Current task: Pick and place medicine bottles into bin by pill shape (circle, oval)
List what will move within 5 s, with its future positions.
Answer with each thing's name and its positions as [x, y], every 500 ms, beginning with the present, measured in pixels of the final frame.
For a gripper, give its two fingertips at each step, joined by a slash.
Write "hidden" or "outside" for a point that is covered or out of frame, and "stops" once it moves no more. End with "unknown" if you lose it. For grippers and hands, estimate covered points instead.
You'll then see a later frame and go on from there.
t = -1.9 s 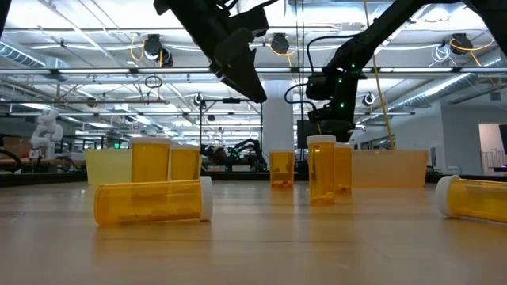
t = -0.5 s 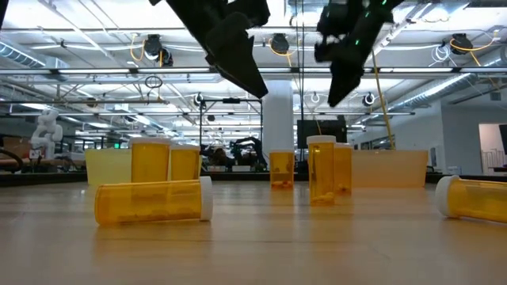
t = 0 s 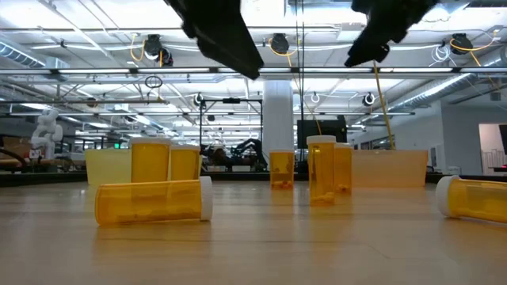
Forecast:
amber pill bottle with white cap: [154, 201] [154, 201] [154, 201] [154, 201] [155, 200] [193, 145] [231, 90] [267, 50] [283, 42] [285, 42] [291, 48]
robot's left gripper: [256, 75]/[259, 66] [184, 64]/[175, 38] [121, 164]/[104, 162] [128, 218]/[107, 237] [144, 216]/[137, 224] [180, 167]/[176, 170] [229, 80]/[231, 76] [259, 64]/[263, 60] [272, 59]/[278, 54] [275, 57]/[281, 52] [275, 56]/[282, 51]
robot's right gripper: [350, 54]/[347, 63] [368, 57]/[362, 67] [354, 43]/[348, 53] [354, 43]/[348, 52] [355, 43]/[348, 53] [355, 44]/[348, 53] [344, 46]/[337, 55] [326, 35]/[319, 45] [319, 25]/[305, 39] [304, 32]/[293, 43] [302, 34]/[295, 41]

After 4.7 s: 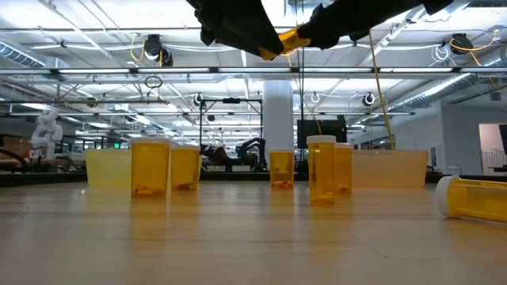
amber pill bottle with white cap: [285, 43] [295, 53] [305, 64] [316, 76] [331, 115] [343, 139] hidden hidden hidden hidden hidden
robot's left gripper: [275, 57]/[281, 52] [276, 54]/[283, 49] [263, 62]/[277, 54] [254, 82]/[267, 79] [259, 92]/[272, 90] stops
robot's right gripper: [303, 33]/[293, 42] [302, 35]/[295, 41] [312, 31]/[304, 37] [323, 70]/[321, 72] [336, 109]/[335, 108] [352, 140]/[351, 139] [357, 142]/[356, 141] [364, 153]/[363, 152] [372, 157]/[371, 156] stops

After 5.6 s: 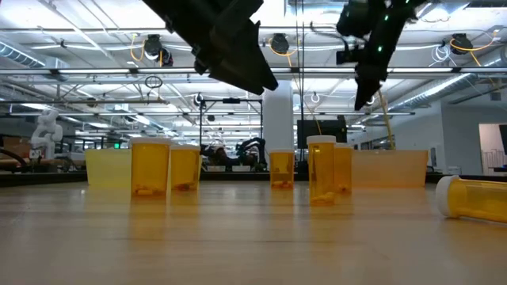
amber pill bottle with white cap: [478, 199] [478, 199] [478, 199] [478, 199] [478, 199] [478, 199] [478, 199] [470, 184] [424, 105] [379, 27] hidden
robot's left gripper: [263, 91]/[276, 87] [268, 83]/[281, 76] [268, 77]/[280, 69] [267, 73]/[278, 62] [263, 63]/[272, 48] [264, 65]/[272, 52] [261, 57]/[265, 44] [260, 55]/[263, 42] [258, 58]/[261, 46] [265, 50]/[271, 36] [287, 27]/[299, 4]
robot's right gripper: [358, 110]/[358, 107] [356, 65]/[355, 67] [380, 30]/[372, 43] [417, 35]/[405, 53] outside/[430, 47] [477, 95]/[465, 123] outside outside [493, 185]/[487, 190] [390, 26]/[380, 45] outside

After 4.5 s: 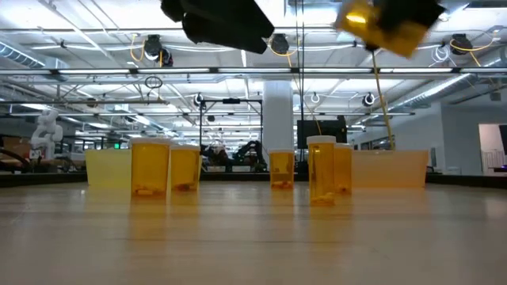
amber pill bottle with white cap: [379, 27] hidden hidden hidden hidden hidden hidden hidden hidden hidden [272, 44]
robot's left gripper: [265, 50]/[271, 36] [287, 27]/[299, 4] [295, 21]/outside outside outside outside outside outside [299, 12]/[305, 1] [282, 55]/[288, 48] [269, 75]/[275, 71]
robot's right gripper: [390, 26]/[380, 45] outside outside outside outside outside outside outside outside/[303, 9] [319, 1]/[314, 23] [292, 17]/[290, 38]

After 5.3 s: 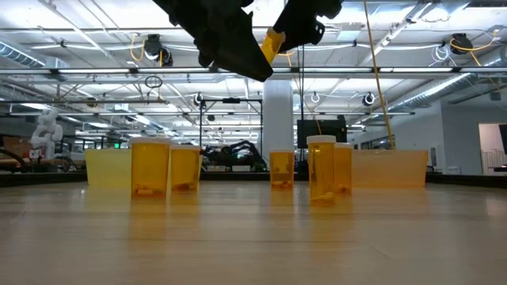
amber pill bottle with white cap: [269, 48] [269, 51] [277, 54] [286, 57] [298, 65] [320, 93] [342, 121] hidden hidden hidden hidden
robot's left gripper: [266, 78]/[271, 75] [266, 80]/[271, 76] [265, 80]/[270, 77] [262, 82]/[270, 76] [252, 92]/[266, 84] stops
robot's right gripper: [282, 31]/[281, 50] [277, 35]/[276, 49] [273, 37]/[272, 45] [275, 39]/[274, 47] [305, 42]/[302, 49] [325, 72]/[324, 75] [339, 111]/[341, 112] [341, 139]/[343, 140] [347, 152]/[349, 153] [347, 152]/[349, 153] [346, 147]/[349, 148]

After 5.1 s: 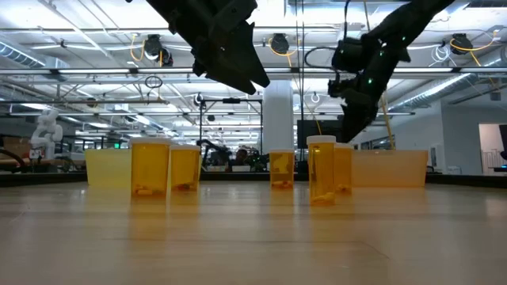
slim amber pill bottle with white cap: [322, 169] [322, 169] [322, 169] [322, 169] [322, 169] [322, 169] [322, 169] [323, 168] [342, 135] [368, 72] [375, 39]
robot's left gripper: [255, 92]/[268, 85] [256, 83]/[267, 73] [249, 68]/[257, 55] [244, 73]/[253, 62] [238, 79]/[247, 72] [235, 82]/[244, 75] [236, 82]/[244, 75] [235, 82]/[243, 76] [225, 94]/[233, 89] [221, 81]/[227, 67] [220, 67]/[225, 47]
robot's right gripper: [344, 139]/[348, 141] [346, 87]/[347, 94] [358, 56]/[353, 70] [332, 75]/[323, 91] [312, 95]/[307, 110] [324, 114]/[318, 127] [325, 133]/[318, 143] [328, 142]/[322, 147] [344, 117]/[337, 124] [365, 47]/[358, 59] [374, 24]/[370, 33]

